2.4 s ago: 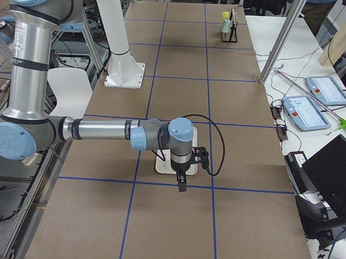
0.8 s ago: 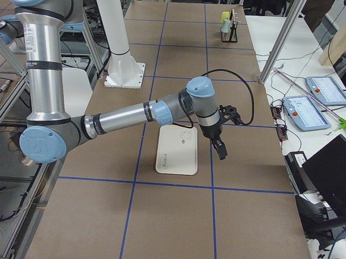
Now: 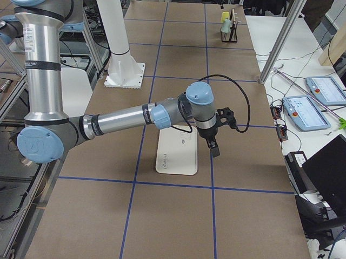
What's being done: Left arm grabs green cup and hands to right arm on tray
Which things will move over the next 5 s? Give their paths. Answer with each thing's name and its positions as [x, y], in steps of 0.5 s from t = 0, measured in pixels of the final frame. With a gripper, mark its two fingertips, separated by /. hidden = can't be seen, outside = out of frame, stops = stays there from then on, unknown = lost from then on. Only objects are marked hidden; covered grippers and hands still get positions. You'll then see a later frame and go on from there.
robot's left gripper: [225, 6]/[221, 11] [227, 13]/[224, 17] [228, 19]/[226, 23] [229, 20]/[227, 24] [228, 22]/[226, 26] [227, 24]/[225, 28] [227, 24]/[225, 28] [227, 24]/[225, 28] [228, 24]/[226, 27] [229, 23]/[228, 26] [231, 20]/[229, 23]

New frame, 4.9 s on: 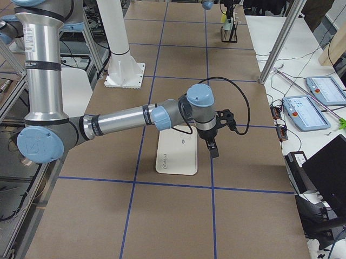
pale green cup: [228, 24] [227, 19] [227, 14] [226, 10] [225, 8] [224, 6] [215, 9] [207, 13] [201, 13] [195, 13] [189, 12]
robot's left gripper: [230, 21]/[229, 25] [233, 16]/[231, 19] [229, 13]/[227, 15] [229, 6]/[228, 7] [228, 3]/[228, 3] [225, 6]/[225, 5] [219, 8]/[220, 5] [208, 15]/[209, 10] [201, 17]/[203, 11] [196, 16]/[198, 9] [189, 17]/[192, 10]
robot's right gripper: [208, 140]/[214, 156] [208, 140]/[214, 156] [208, 139]/[214, 155] [206, 126]/[213, 143] [208, 103]/[214, 121] [214, 80]/[216, 98] [214, 60]/[215, 77] [204, 42]/[205, 59] [192, 28]/[195, 45] [180, 14]/[183, 30] [177, 9]/[180, 24]

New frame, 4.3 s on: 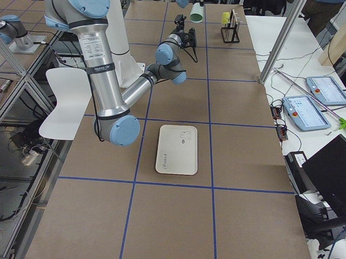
pale green cup: [197, 13] [191, 12] [186, 12] [183, 12] [182, 13] [181, 13] [180, 13] [180, 13] [180, 14] [180, 15] [181, 17]
robot's left gripper: [198, 16]/[200, 9] [192, 16]/[195, 9] [186, 17]/[189, 9] [183, 16]/[187, 8] [181, 18]/[185, 11] [179, 21]/[183, 14] [179, 21]/[183, 14] [179, 21]/[183, 14] [179, 21]/[182, 13] [177, 20]/[182, 8] [177, 19]/[181, 7]
robot's right gripper: [185, 18]/[188, 35] [177, 10]/[180, 26] [177, 7]/[180, 22] [178, 7]/[180, 22] [178, 6]/[180, 21] [179, 6]/[181, 20] [179, 7]/[181, 19] [178, 9]/[179, 18] [178, 9]/[179, 18] [178, 13]/[179, 14] [178, 13]/[178, 13]

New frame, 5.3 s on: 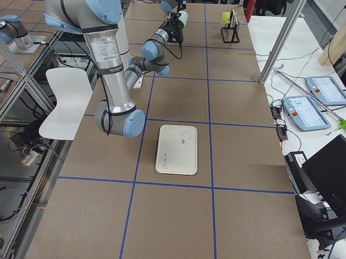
pale green cup: [182, 19] [196, 42] [203, 65] [196, 86] [190, 107] [180, 122] [175, 133] [176, 139] [178, 141] [180, 140] [181, 140]
robot's left gripper: [180, 23]/[183, 12] [184, 29]/[186, 20] [192, 30]/[193, 26] [202, 24]/[201, 25] [201, 11]/[198, 16] outside/[193, 2] outside stops
robot's right gripper: [180, 15]/[181, 16] [197, 37]/[197, 38] [208, 62]/[208, 62] [207, 84]/[207, 85] [191, 103]/[191, 104] [178, 118]/[178, 118] [175, 132]/[175, 132] [176, 137]/[176, 138] [181, 135]/[181, 136] [183, 128]/[183, 137] [186, 123]/[188, 136]

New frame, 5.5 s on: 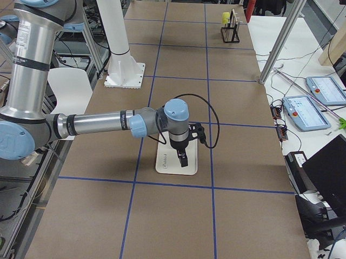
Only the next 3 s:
robot's right gripper: [179, 148]/[183, 165] [174, 158]/[177, 176] [178, 154]/[180, 172] [178, 154]/[181, 172] [178, 155]/[180, 173] stops

